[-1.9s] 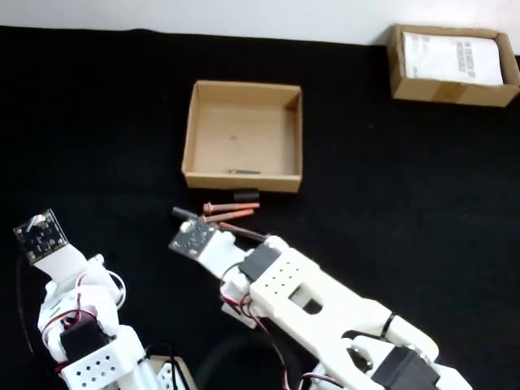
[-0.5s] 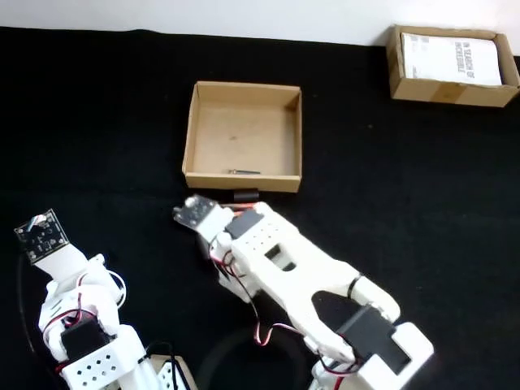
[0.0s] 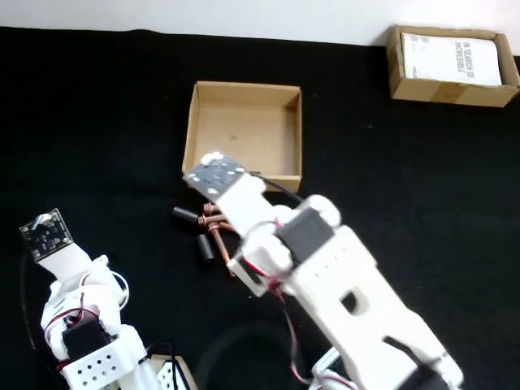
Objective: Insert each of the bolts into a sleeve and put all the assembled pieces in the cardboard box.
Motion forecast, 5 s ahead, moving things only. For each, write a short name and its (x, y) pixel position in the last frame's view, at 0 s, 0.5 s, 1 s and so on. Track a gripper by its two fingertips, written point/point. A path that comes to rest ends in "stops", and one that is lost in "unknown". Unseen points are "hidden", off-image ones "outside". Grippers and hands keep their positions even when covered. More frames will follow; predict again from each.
black sleeve: hidden (324, 224) (391, 238) (433, 251) (437, 258) (438, 257) (438, 257) (435, 247) (394, 234) (330, 221) (279, 210)
black sleeve: (206, 247) (206, 247) hidden hidden (206, 247) (206, 247) (194, 253) (185, 256) hidden hidden hidden
copper bolt: (222, 249) (222, 249) (222, 249) (222, 249) (222, 249) (222, 249) (222, 249) (221, 233) (235, 202) (259, 167) (279, 140)
left gripper: (94, 272)/(88, 274) (97, 224)/(90, 223) (164, 225)/(153, 219) (210, 228)/(197, 217) (221, 233)/(204, 219) (222, 234)/(201, 225) (221, 233)/(206, 229) (223, 214)/(214, 213) (241, 184)/(230, 182) (267, 154)/(253, 150) (289, 131)/(272, 126)
right gripper: (255, 255)/(266, 247) (317, 223)/(333, 221) (383, 235)/(399, 238) (426, 246)/(440, 253) (430, 252)/(444, 260) (431, 251)/(445, 259) (431, 251)/(445, 259) (428, 242)/(442, 249) (386, 231)/(402, 235) (320, 223)/(339, 223) (268, 216)/(288, 212)

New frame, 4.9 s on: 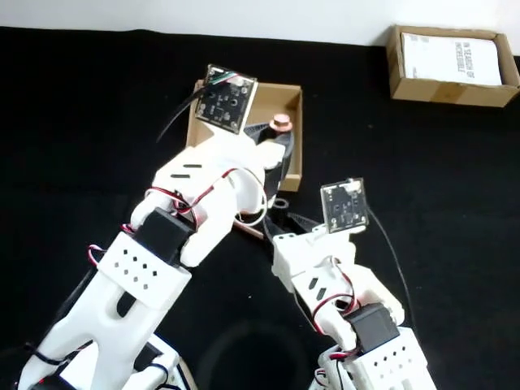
black sleeve: (279, 210) (279, 208) (279, 207) (279, 207) hidden hidden hidden (291, 146) (259, 146) (234, 146) hidden
copper bolt: (279, 139) (282, 144) (284, 148) (284, 149) (285, 155) (284, 178) (291, 164) (292, 144) (261, 146) (236, 148) hidden
left gripper: (288, 130)/(271, 125) (293, 136)/(275, 130) (295, 140)/(278, 134) (297, 142)/(279, 136) (296, 148)/(279, 143) (294, 174)/(277, 168) (240, 184)/(225, 180) (179, 196)/(166, 193) (139, 231)/(129, 229) (107, 259)/(99, 259) (106, 261)/(98, 262)
right gripper: (267, 216)/(288, 213) (269, 214)/(288, 208) (270, 212)/(287, 205) (270, 212)/(287, 205) (272, 209)/(288, 202) (275, 207)/(292, 201) (281, 178)/(300, 173) (280, 150)/(300, 146) (253, 151)/(267, 143) (232, 155)/(241, 143) (236, 165)/(239, 152)

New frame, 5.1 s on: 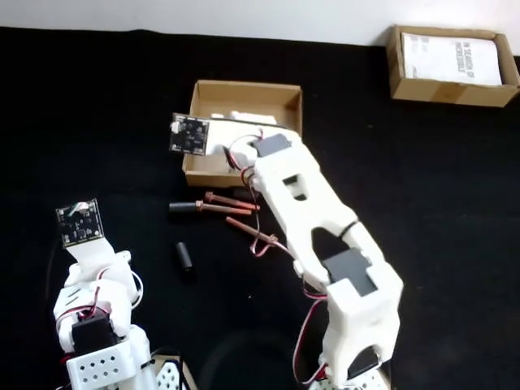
black sleeve: (184, 256) (184, 256) (184, 256) (184, 256) (184, 256) hidden (188, 249) (218, 186) (331, 169) hidden hidden
left gripper: (106, 262)/(97, 262) (102, 267)/(94, 268) (97, 273)/(90, 274) (85, 284)/(78, 286) (47, 313)/(42, 317) (47, 313)/(42, 317) (47, 313)/(42, 317) (50, 310)/(45, 314) (52, 309)/(47, 313) (87, 278)/(81, 279) (130, 240)/(122, 236)
right gripper: (237, 167)/(239, 154) (230, 172)/(237, 160) (223, 176)/(234, 167) (209, 191)/(224, 183) (173, 239)/(193, 230) (173, 252)/(194, 245) (180, 251)/(195, 246) (211, 185)/(226, 181) (327, 166)/(342, 162) (415, 208)/(424, 210) (490, 261)/(493, 271)

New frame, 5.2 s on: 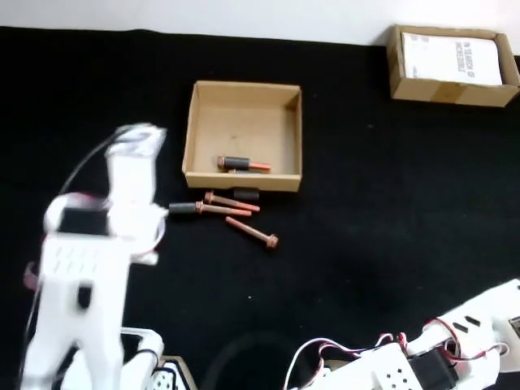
black sleeve: hidden hidden hidden hidden hidden hidden hidden hidden hidden (391, 226) (327, 221)
copper bolt: (253, 232) (253, 232) (253, 232) (253, 232) (254, 230) (255, 226) (255, 225) (260, 212) (278, 153) (254, 153) (214, 195)
left gripper: (148, 224)/(139, 219) (232, 201)/(227, 191) (266, 216)/(264, 198) (265, 228)/(268, 209) (265, 233)/(268, 217) (270, 227)/(272, 214) (271, 227)/(273, 212) (273, 216)/(274, 208) (288, 157)/(281, 148) (262, 158)/(249, 150) (224, 199)/(206, 191)
right gripper: (518, 283)/(518, 296) outside outside outside outside outside outside outside outside (381, 215)/(401, 221) (317, 213)/(338, 212)

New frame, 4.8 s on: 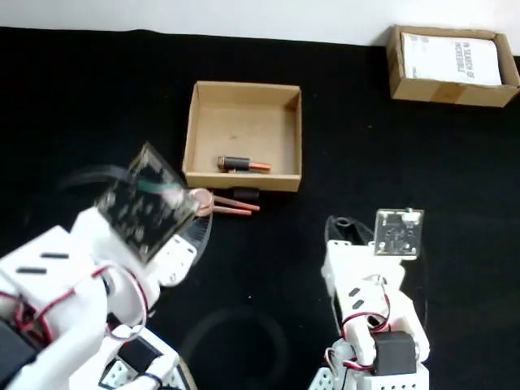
black sleeve: (342, 228) (305, 209) (290, 216) hidden hidden hidden hidden hidden hidden (322, 196) (296, 125)
copper bolt: (201, 206) (234, 179) (269, 162) (284, 160) (287, 169) (289, 177) (289, 185) (298, 188) (310, 191) (322, 193) (295, 124)
left gripper: (210, 213)/(193, 205) (245, 179)/(225, 171) (281, 158)/(261, 151) (297, 155)/(277, 148) (299, 164)/(280, 156) (302, 172)/(283, 165) (301, 180)/(282, 172) (273, 187)/(257, 180) (237, 193)/(226, 188) (202, 200)/(195, 196) (123, 213)/(115, 212)
right gripper: (331, 219)/(353, 221) (295, 202)/(315, 199) (279, 214)/(297, 205) (275, 217)/(293, 208) (279, 216)/(297, 207) (284, 214)/(301, 206) (284, 214)/(301, 206) (291, 207)/(310, 201) (300, 198)/(322, 193) (310, 189)/(333, 186) (285, 125)/(306, 121)

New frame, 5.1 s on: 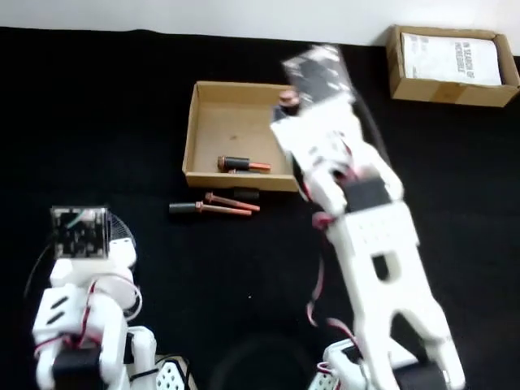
black sleeve: (289, 110) hidden hidden hidden (255, 115) (252, 119) (244, 136) (239, 151) hidden hidden (239, 151)
copper bolt: (288, 108) hidden hidden hidden (262, 120) (259, 124) (250, 138) (246, 153) stops
copper bolt: (223, 210) (223, 210) (223, 210) (223, 210) (223, 210) (223, 210) (223, 210) hidden hidden hidden (227, 231)
left gripper: (110, 214)/(102, 214) (114, 262)/(104, 261) (114, 265)/(104, 260) (114, 265)/(104, 260) (110, 266)/(100, 262) (85, 272)/(76, 267) (86, 271)/(76, 266) (88, 271)/(78, 266) (94, 269)/(84, 264) (101, 267)/(91, 262) (110, 264)/(100, 261)
right gripper: (278, 111)/(298, 106) (249, 134)/(257, 121) (252, 141)/(256, 126) (250, 142)/(258, 121) (182, 191)/(195, 177) (174, 205)/(186, 188) (179, 216)/(190, 200) (175, 217)/(184, 204) (193, 189)/(203, 178) (210, 161)/(223, 152) (247, 129)/(263, 124)

